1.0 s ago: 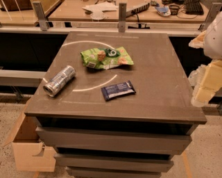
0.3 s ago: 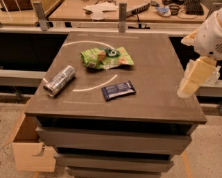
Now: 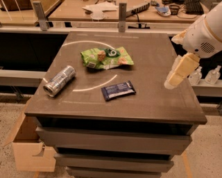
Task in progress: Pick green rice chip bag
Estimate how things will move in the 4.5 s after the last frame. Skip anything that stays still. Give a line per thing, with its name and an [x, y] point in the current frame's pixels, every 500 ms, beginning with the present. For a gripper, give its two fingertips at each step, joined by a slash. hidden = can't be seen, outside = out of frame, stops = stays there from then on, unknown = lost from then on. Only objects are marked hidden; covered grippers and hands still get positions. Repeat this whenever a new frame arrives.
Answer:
green rice chip bag: [106, 59] [106, 59] [106, 59] [106, 59] [106, 59] [104, 59] [103, 59] [103, 58] [102, 51] [100, 39]
robot gripper: [168, 87]/[169, 77] [148, 76]/[149, 67] [137, 73]/[138, 64] [126, 71]/[128, 61] [118, 70]/[120, 60] [111, 68]/[113, 58] [108, 67]/[111, 58] [107, 66]/[109, 60] [108, 57]/[109, 53] [107, 47]/[108, 43]

